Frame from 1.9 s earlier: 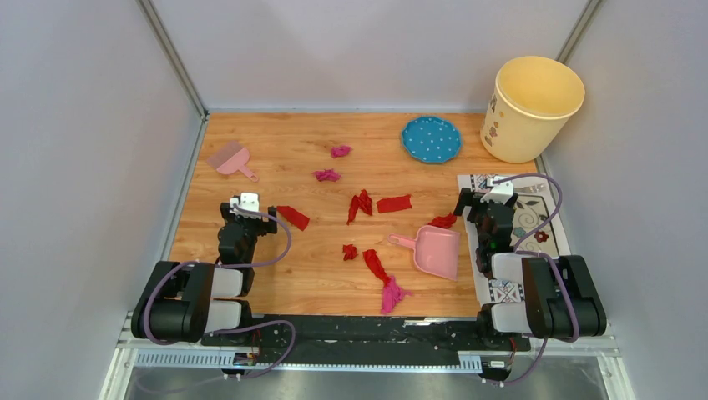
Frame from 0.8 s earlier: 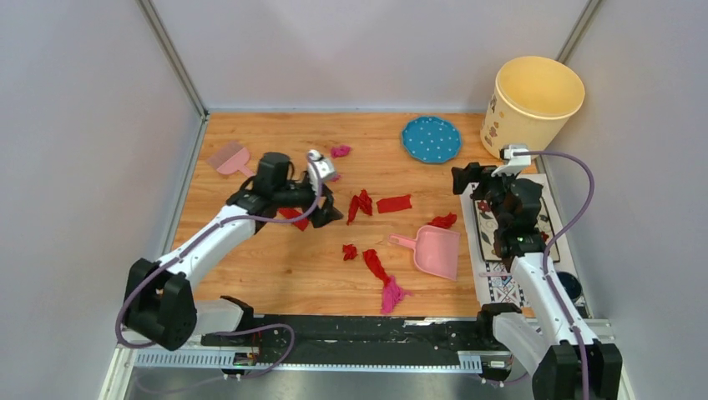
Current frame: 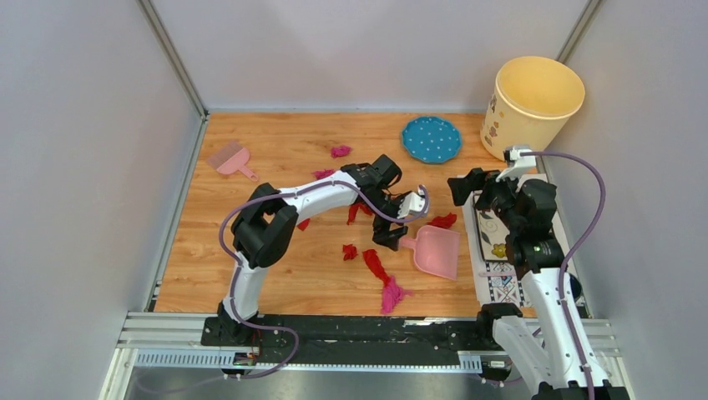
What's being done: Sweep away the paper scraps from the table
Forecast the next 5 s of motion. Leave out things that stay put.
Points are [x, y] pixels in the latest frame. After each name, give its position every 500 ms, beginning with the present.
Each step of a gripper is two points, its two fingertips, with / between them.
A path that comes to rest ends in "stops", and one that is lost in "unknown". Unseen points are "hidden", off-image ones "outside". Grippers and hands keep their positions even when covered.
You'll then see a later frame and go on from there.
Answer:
pink dustpan: [430, 251] [431, 250] [432, 241] [383, 193] [365, 159] [378, 161] [374, 165] [370, 169] stops
robot's left gripper: [403, 228]/[398, 251] [401, 233]/[398, 247] [398, 236]/[397, 243] [348, 206]/[350, 213] [336, 186]/[342, 189] [363, 180]/[370, 182] [362, 186]/[369, 187] [355, 194]/[368, 196] [349, 157]/[374, 171] [267, 167]/[277, 190] [259, 168]/[261, 193]
robot's right gripper: [449, 179]/[479, 176] [449, 182]/[479, 179] [451, 177]/[482, 174] [456, 166]/[486, 163] [453, 165]/[480, 166] [458, 168]/[487, 172] [457, 170]/[486, 174] [458, 172]/[487, 176] [455, 175]/[484, 177] [443, 181]/[470, 176] [441, 186]/[467, 180]

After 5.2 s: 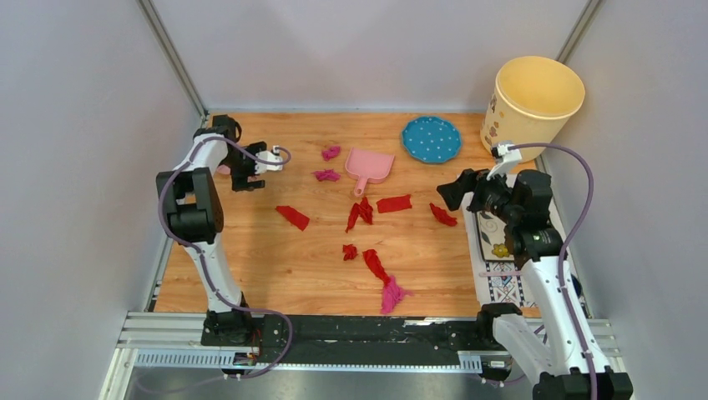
pink hand brush: [231, 160] [231, 160] [233, 178] [243, 220] [256, 229] [257, 231] [265, 228] [278, 220] [281, 218] [331, 179] [451, 134]
robot's left gripper: [254, 166]/[253, 190] [254, 162]/[248, 185] [247, 184]/[244, 191] [282, 224]/[280, 235] [277, 218]/[278, 240] [280, 229]/[280, 229] [286, 203]/[286, 203] [298, 202]/[298, 202] [299, 199]/[299, 199] [295, 133]/[309, 152] [371, 145]/[386, 158]
robot's right gripper: [438, 187]/[463, 181] [428, 192]/[452, 186] [417, 191]/[441, 182] [410, 193]/[434, 183] [412, 194]/[436, 182] [414, 193]/[439, 183] [341, 177]/[365, 175] [299, 184]/[312, 187] [299, 193]/[299, 193] [347, 155]/[348, 155] [472, 129]/[473, 130]

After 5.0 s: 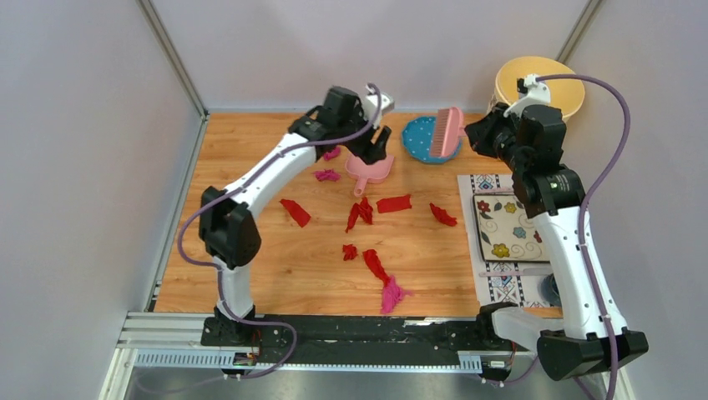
pink dustpan: [370, 169] [370, 169] [370, 169] [375, 164] [369, 149] [265, 106] [230, 189] [234, 193] [220, 184] [206, 179] [233, 180]
pink hand brush: [450, 133] [472, 158] [471, 165] [472, 166] [465, 161] [388, 137] hidden [340, 179] [281, 160] [281, 216] [326, 210]
small magenta paper scrap: [331, 152] hidden hidden hidden hidden [331, 152] [331, 152] hidden [366, 186] hidden [366, 186]
small magenta paper scrap: [326, 175] [326, 175] hidden hidden [326, 175] [326, 175] [326, 175] hidden [338, 188] stops
robot's left gripper: [369, 141]/[384, 155] [349, 172]/[369, 181] [350, 185]/[364, 191] [351, 188]/[361, 193] [354, 170]/[360, 174] [239, 144]/[247, 148] [210, 221]/[218, 223] [211, 223]/[219, 225] [199, 219]/[207, 221] [183, 213]/[191, 216] [214, 214]/[221, 218]
robot's right gripper: [470, 127]/[471, 127] [484, 150]/[485, 150] [481, 158]/[483, 158] [486, 158]/[488, 158] [486, 155]/[487, 155] [384, 120]/[385, 119] [325, 125]/[326, 124] [345, 183]/[345, 182] [298, 152]/[299, 151] [292, 196]/[293, 197] [356, 182]/[356, 182]

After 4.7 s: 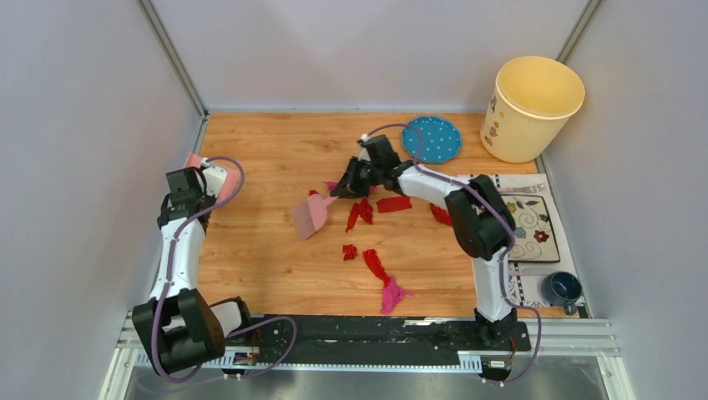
pink dustpan: [211, 179] [252, 181] [263, 183] [276, 203] [296, 230] [294, 238] [300, 236] [309, 235] [321, 239] stops
pink hand brush: [313, 214] [338, 207] [398, 306] [385, 252] [385, 219] [406, 214] [368, 211] [347, 207] [364, 188] [370, 198] [349, 221]
flat red paper scrap: [317, 203] hidden [338, 201] [334, 193] [332, 187] [332, 187] [330, 186] stops
twisted red paper scrap: [360, 213] [360, 213] [360, 213] [353, 203] [350, 196] [351, 196] [343, 196] [336, 200] [336, 204] stops
rectangular red paper scrap: [394, 203] [394, 203] [394, 203] hidden [397, 200] [397, 200] [372, 209] [358, 216] stops
small crumpled red paper scrap: [350, 252] [350, 252] [350, 252] [341, 239] [333, 226] [332, 223] [328, 223] [315, 234] [316, 245] [324, 252] [325, 253]
long red paper scrap: [375, 265] [375, 265] [375, 265] [357, 226] [344, 209] [343, 211] [333, 207] [327, 211] [324, 218] [323, 226] [322, 228]
large magenta paper scrap: [393, 295] [393, 295] [393, 295] hidden [372, 213] [372, 213] [349, 217] [326, 228] [323, 237] [329, 242] [330, 243]
robot's left gripper: [189, 214]/[197, 217] [224, 210]/[231, 214] [235, 211]/[241, 215] [239, 222]/[245, 227] [260, 244]/[263, 250] [251, 244]/[253, 251] [261, 241]/[263, 248] [272, 240]/[274, 246] [282, 249]/[286, 255] [287, 242]/[299, 262] [322, 183]/[328, 213]
robot's right gripper: [332, 194]/[333, 194] [360, 187]/[360, 186] [407, 288]/[407, 286] [385, 254]/[385, 253] [383, 212]/[384, 211] [415, 195]/[416, 195] [371, 194]/[372, 194] [326, 204]/[328, 203] [371, 167]/[373, 166] [377, 183]/[378, 182] [356, 208]/[357, 207]

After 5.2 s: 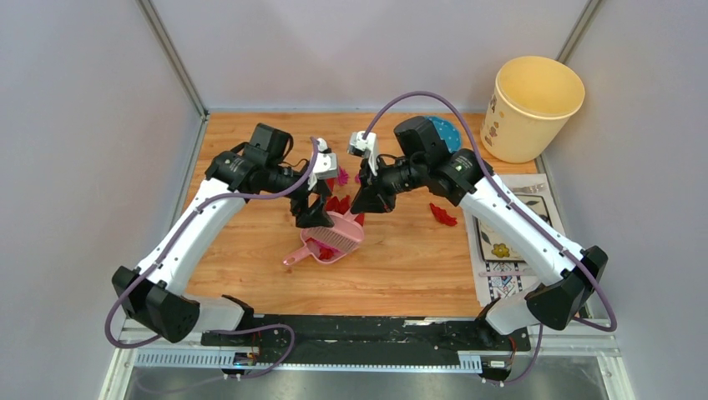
pink hand brush: [338, 230] [341, 224] [352, 210] [357, 214] [368, 245] [366, 244] [367, 244] [307, 196] [274, 169] hidden hidden
robot's left gripper: [333, 197]/[334, 225] [340, 218]/[340, 218] [350, 206]/[350, 206] [349, 202]/[350, 213] [345, 200]/[344, 218] [347, 221]/[346, 232] [349, 223]/[349, 223] [294, 165]/[294, 165] [258, 167]/[258, 167] [249, 173]/[249, 173] [256, 177]/[256, 177]
robot's right gripper: [351, 209]/[352, 208] [356, 201]/[367, 178] [366, 205]/[374, 188] [357, 214]/[357, 212] [372, 247]/[372, 246] [369, 243]/[368, 242] [369, 244]/[369, 240] [373, 177]/[405, 169] [278, 223]/[313, 233] [288, 241]/[314, 259] [291, 246]/[315, 262]

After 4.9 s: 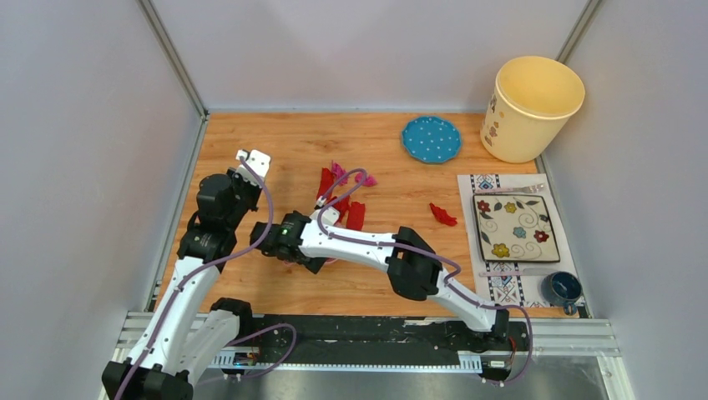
pink dustpan: [325, 242] hidden [341, 246] [342, 246] [343, 246] [343, 246] [340, 245] [334, 236] [357, 188] [410, 134] [470, 93]
pink hand brush: hidden hidden [265, 177] [267, 179] [267, 181] [267, 183] [267, 184] hidden [257, 190] [260, 187] [263, 183]
long red paper scrap: hidden hidden [329, 241] [329, 241] hidden hidden [323, 241] [324, 235] [346, 188] [398, 133] [459, 90]
large magenta paper scrap: hidden hidden [344, 245] hidden hidden hidden hidden hidden [378, 159] hidden hidden
robot's left gripper: [255, 177]/[255, 177] [258, 178]/[258, 178] [261, 182]/[261, 182] [263, 187]/[263, 187] [262, 191]/[262, 191] [263, 191]/[263, 191] [264, 192]/[264, 192] [262, 190]/[262, 190] [259, 189]/[259, 189] [270, 165]/[270, 165] [268, 171]/[268, 171]
robot's right gripper: [293, 241]/[317, 259] [303, 256]/[324, 268] [348, 273]/[373, 279] [335, 290]/[367, 274] [336, 283]/[364, 270] [343, 281]/[358, 274] [352, 281]/[358, 278] [362, 274]/[368, 269] [381, 215]/[387, 210] [434, 157]/[441, 154] [488, 118]/[496, 116]

